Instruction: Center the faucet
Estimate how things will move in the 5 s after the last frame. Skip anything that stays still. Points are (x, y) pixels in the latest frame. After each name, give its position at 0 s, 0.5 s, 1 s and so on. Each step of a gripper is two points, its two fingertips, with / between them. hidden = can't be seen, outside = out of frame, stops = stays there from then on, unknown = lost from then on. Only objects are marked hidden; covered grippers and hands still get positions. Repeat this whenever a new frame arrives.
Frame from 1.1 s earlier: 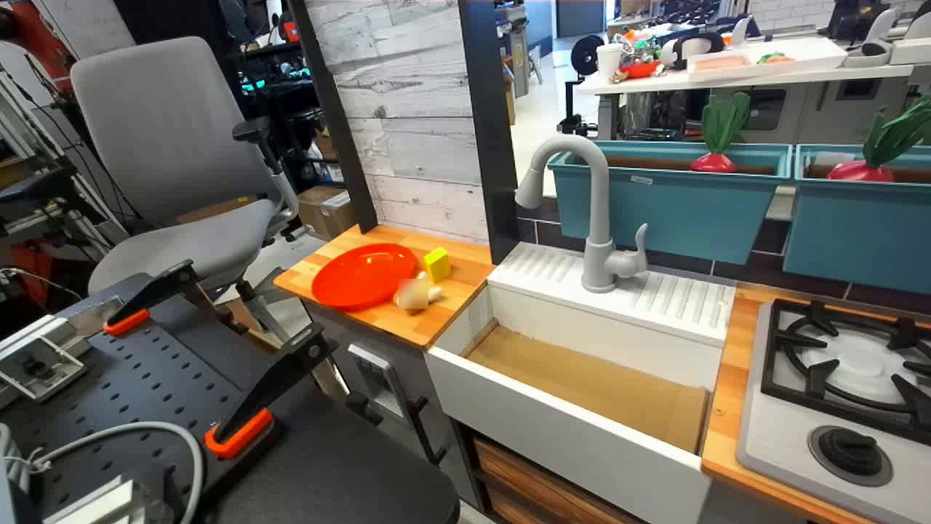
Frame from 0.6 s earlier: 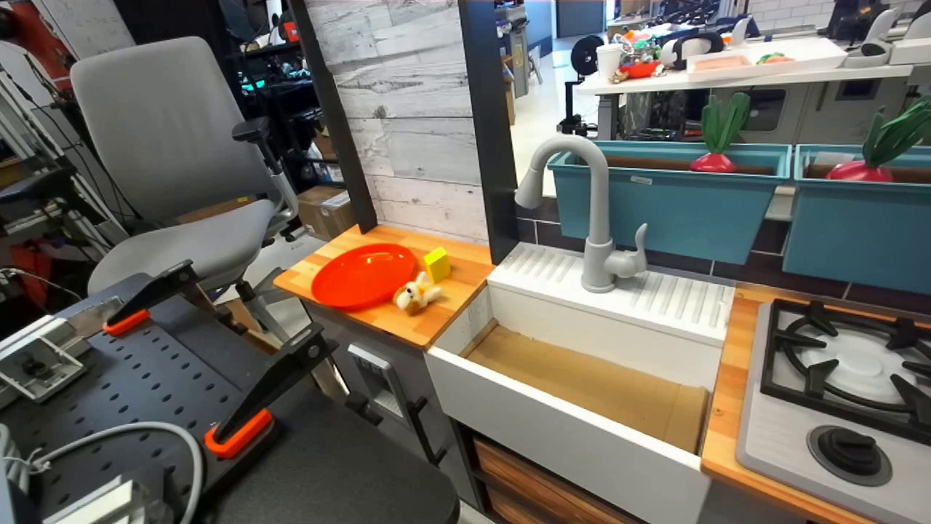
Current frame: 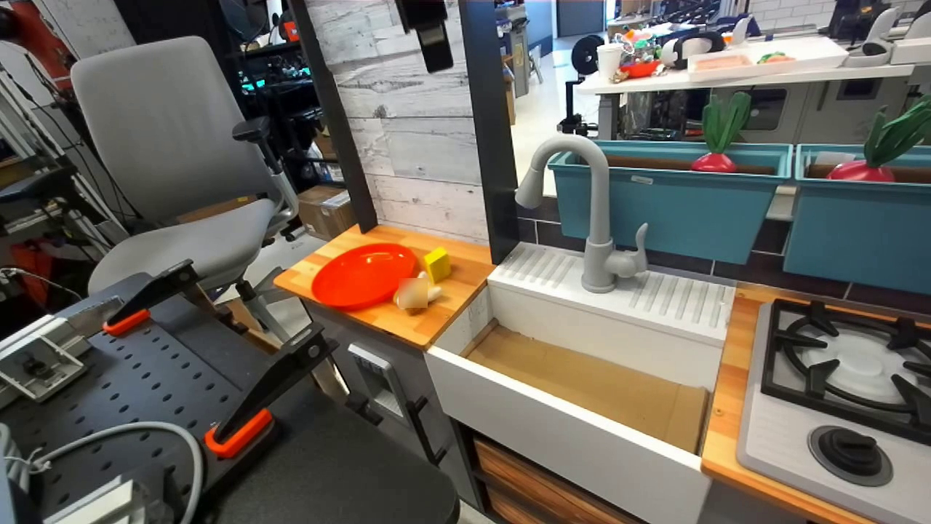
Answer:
gripper: (442, 70)/(433, 22) (449, 78)/(442, 31) (491, 114)/(498, 63) (524, 172)/(539, 125) (523, 185)/(537, 143) (520, 172)/(531, 131) (535, 181)/(544, 144) (540, 177)/(544, 162) (541, 177)/(541, 166) (545, 183)/(541, 174) (557, 186)/(549, 179)

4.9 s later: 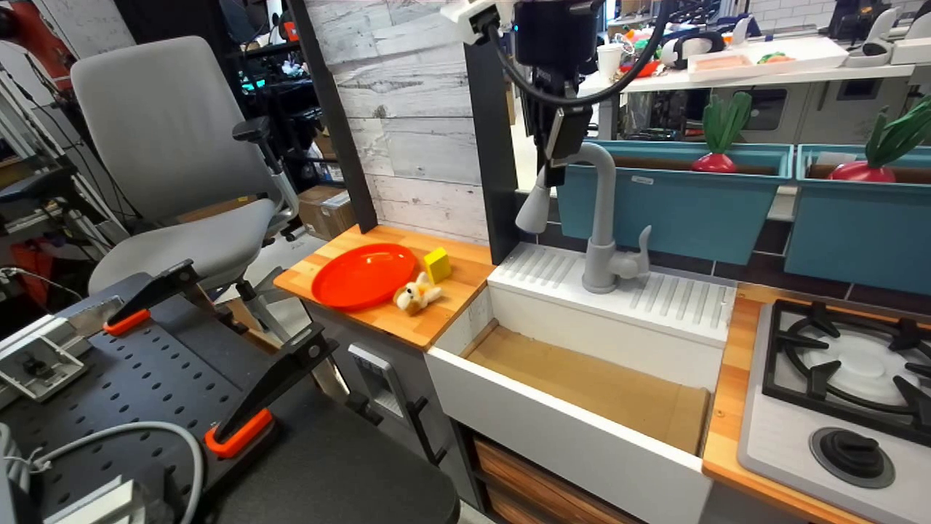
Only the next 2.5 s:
gripper: (553, 185)/(547, 177) (567, 189)/(556, 183) (585, 192)/(565, 186) (623, 202)/(566, 186) (622, 203)/(562, 179) (592, 132)/(542, 100)

